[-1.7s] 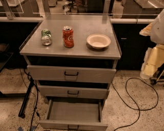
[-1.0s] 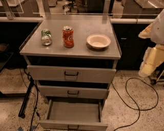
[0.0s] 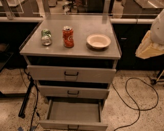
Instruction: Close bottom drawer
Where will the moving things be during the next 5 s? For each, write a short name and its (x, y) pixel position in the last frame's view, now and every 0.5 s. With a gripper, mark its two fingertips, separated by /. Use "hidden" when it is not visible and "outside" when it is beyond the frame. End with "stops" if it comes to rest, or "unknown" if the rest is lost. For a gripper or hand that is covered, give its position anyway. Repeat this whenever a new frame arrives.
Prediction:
robot gripper with yellow fingers: (138, 56)/(136, 53) (138, 57)/(136, 54) (133, 68)/(131, 66) (126, 82)/(125, 80) (123, 91)/(122, 88) (120, 98)/(119, 96) (117, 106)/(116, 104) (114, 115)/(113, 113) (112, 120)/(110, 118) (109, 124)/(108, 122) (106, 130)/(104, 128)

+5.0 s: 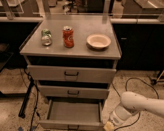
robot gripper with yellow fingers: (106, 130)/(104, 128) (104, 128)/(102, 126) (102, 129)/(101, 126) (101, 130)/(100, 127) (100, 130)/(99, 128) (99, 130)/(97, 129) (97, 130)/(96, 130) (96, 130)/(94, 130) (94, 130)/(93, 130) (93, 130)/(92, 129) (92, 130)/(91, 129)

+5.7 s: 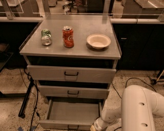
gray drawer with black handle: (74, 114) (74, 113) (74, 112) (74, 111) (74, 111) (74, 111) (74, 111) (74, 109) (74, 106) (75, 104) (75, 104)
robot gripper with yellow fingers: (92, 130)/(91, 129) (89, 130)/(91, 126) (86, 130)/(91, 124) (86, 130)/(92, 123) (89, 130)/(91, 126) (92, 130)/(91, 128) (90, 127)/(90, 125) (89, 123)/(88, 121) (88, 119)/(87, 117) (88, 118)/(87, 116) (88, 118)/(87, 115)

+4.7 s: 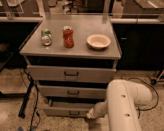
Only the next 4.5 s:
gray drawer with black handle: (75, 104) (75, 104) (75, 104) (75, 100) stops
robot gripper with yellow fingers: (88, 118)/(87, 115) (87, 118)/(87, 115) (84, 118)/(89, 113) (80, 121)/(91, 109) (83, 119)/(90, 111) (85, 116)/(88, 112) (87, 113)/(86, 110) (86, 112)/(85, 109) (86, 112)/(85, 109) (83, 112)/(87, 108)

